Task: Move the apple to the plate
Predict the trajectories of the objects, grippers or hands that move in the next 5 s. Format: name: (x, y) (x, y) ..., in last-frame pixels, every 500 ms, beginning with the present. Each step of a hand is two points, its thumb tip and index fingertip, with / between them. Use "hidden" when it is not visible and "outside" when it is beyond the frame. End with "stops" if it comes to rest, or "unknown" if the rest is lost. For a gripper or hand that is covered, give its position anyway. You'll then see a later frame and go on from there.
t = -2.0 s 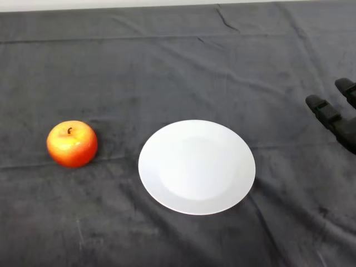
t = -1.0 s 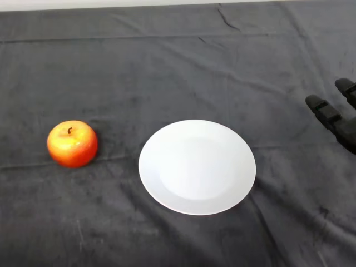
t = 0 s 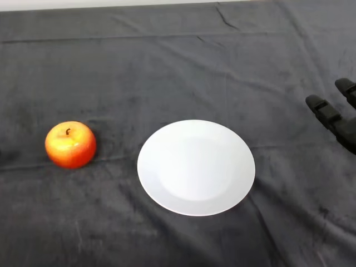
red and yellow apple: (71, 145) (71, 145) (71, 145) (74, 144) (78, 143) (82, 144) (93, 144) (111, 115) (146, 120) (181, 152) (195, 155)
left robot hand: outside (22, 167)/(0, 103) (46, 180)/(0, 101) (70, 167)/(18, 81) (92, 163)/(46, 71) (112, 170)/(73, 78) (120, 164)/(117, 113) (136, 142)/(139, 91) (168, 149)/(176, 97) (200, 181)/(212, 132) (211, 186)/(228, 136)

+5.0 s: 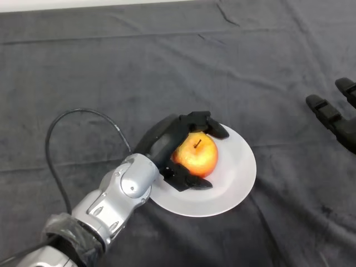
left robot hand: (211, 186)/(228, 136) (199, 198)/(206, 96) (164, 157)/(153, 47) (117, 130)/(77, 8) (63, 105)/(0, 0) outside outside outside outside outside outside

